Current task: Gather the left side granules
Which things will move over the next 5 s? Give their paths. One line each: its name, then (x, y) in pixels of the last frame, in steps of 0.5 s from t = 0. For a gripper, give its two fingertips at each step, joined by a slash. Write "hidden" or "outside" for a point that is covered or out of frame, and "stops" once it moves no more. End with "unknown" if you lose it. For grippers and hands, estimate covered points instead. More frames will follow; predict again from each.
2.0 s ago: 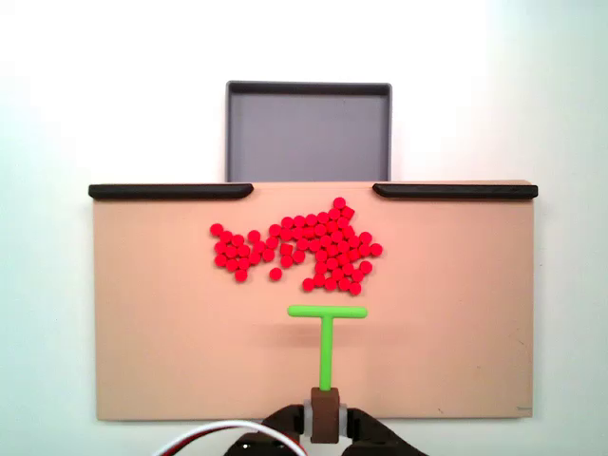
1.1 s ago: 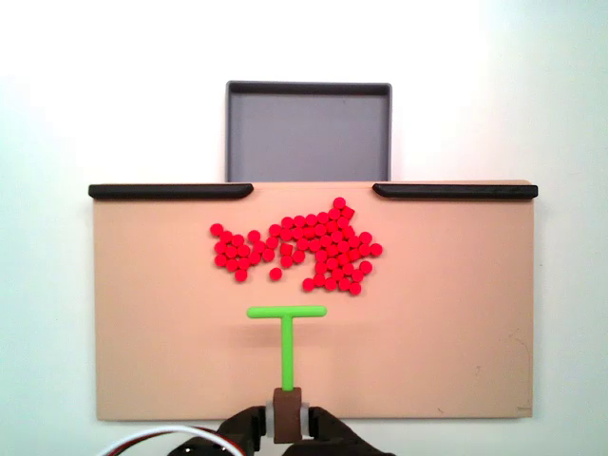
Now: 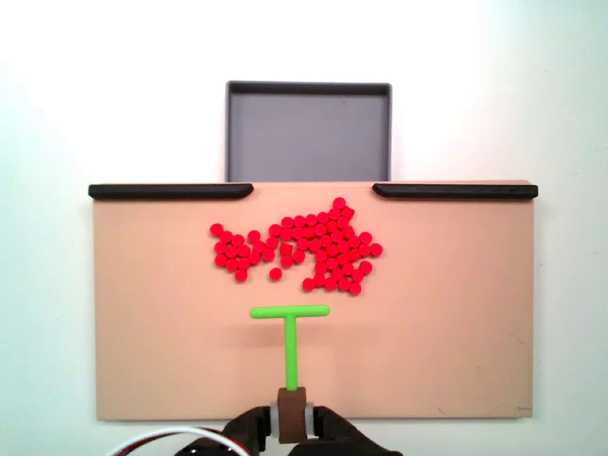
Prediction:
green T-shaped pusher with brown handle: (291, 372) (316, 372) (274, 332) (221, 334) (208, 338) (175, 334) (156, 328) (139, 306) (145, 291) (147, 276) (148, 265)
black robot gripper: (274, 408)/(310, 407) (297, 406)/(333, 408) (245, 361)/(280, 372) (184, 353)/(215, 375) (166, 349)/(189, 378) (130, 339)/(143, 371) (112, 323)/(119, 356) (97, 299)/(102, 332) (106, 283)/(110, 314) (110, 266)/(113, 298) (112, 254)/(115, 286)

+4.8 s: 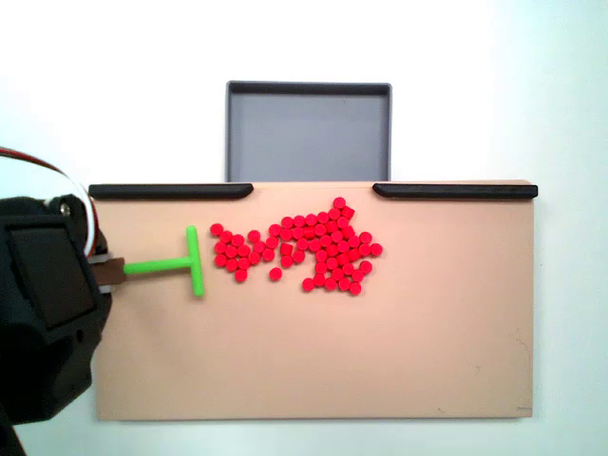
green T-shaped pusher with brown handle: (144, 268) (153, 261) (154, 256) (156, 258) (158, 259) (166, 257) (178, 254) (188, 251) (198, 249) (208, 251) (214, 250)
black robot gripper: (108, 256)/(111, 289) (117, 250)/(120, 281) (117, 245)/(120, 276) (120, 246)/(122, 277) (123, 247)/(125, 278) (133, 245)/(134, 275) (145, 241)/(147, 272) (156, 239)/(158, 269) (166, 237)/(168, 267) (178, 237)/(180, 268) (184, 237)/(186, 267)

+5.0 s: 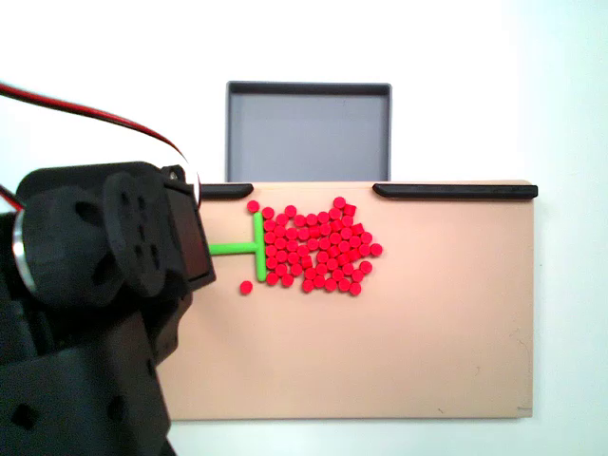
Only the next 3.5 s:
green T-shaped pusher with brown handle: (214, 250) (217, 267) (220, 284) (266, 330) (309, 355) (308, 363) stops
black robot gripper: (184, 237)/(186, 267) (183, 257)/(188, 288) (181, 278)/(190, 309) (231, 352)/(255, 372) (283, 388)/(317, 397) (290, 395)/(326, 396) stops

